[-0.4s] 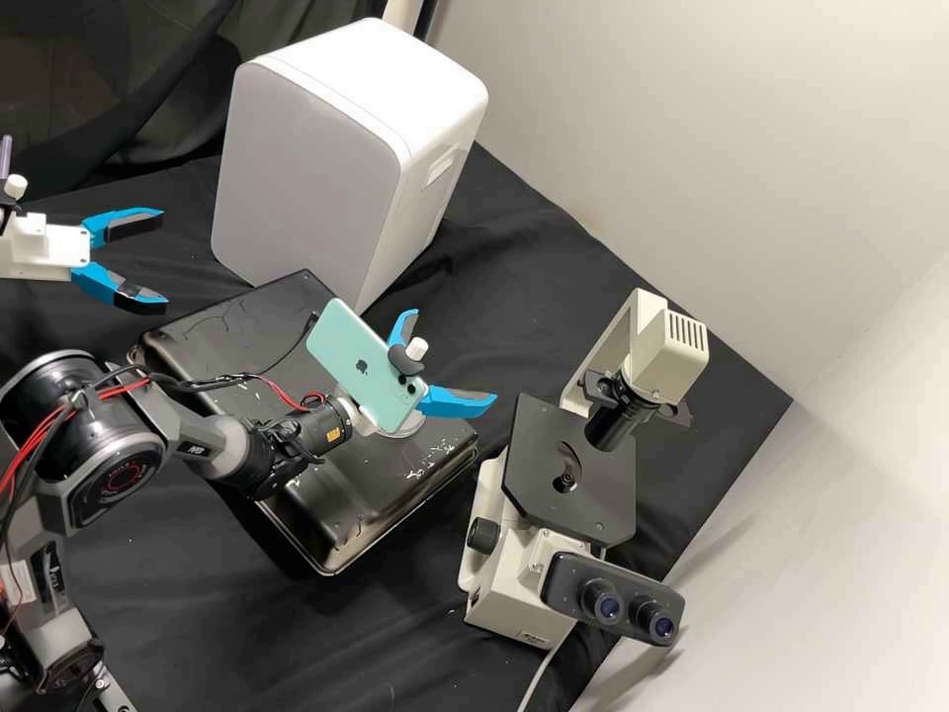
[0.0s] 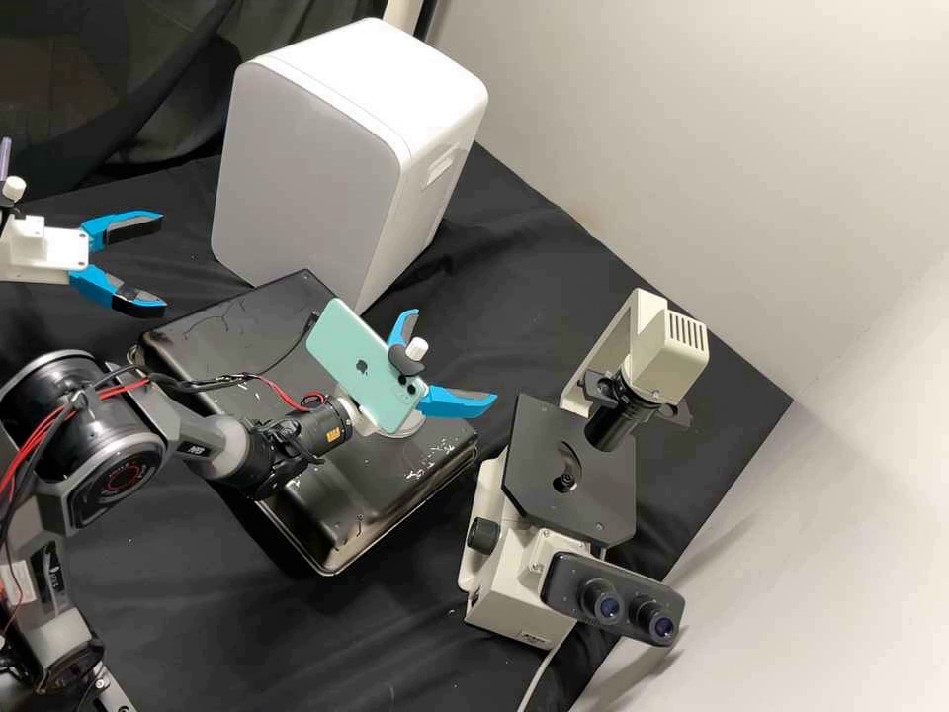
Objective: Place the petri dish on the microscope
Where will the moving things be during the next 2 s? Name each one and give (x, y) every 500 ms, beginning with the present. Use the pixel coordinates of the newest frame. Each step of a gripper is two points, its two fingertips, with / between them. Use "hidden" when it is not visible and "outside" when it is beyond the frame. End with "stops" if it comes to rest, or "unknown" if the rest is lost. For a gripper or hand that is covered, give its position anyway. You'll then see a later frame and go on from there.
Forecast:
right gripper: (417, 310)/(497, 396) (404, 329)/(487, 416) (393, 345)/(476, 431) (382, 361)/(465, 446) (372, 375)/(455, 460)

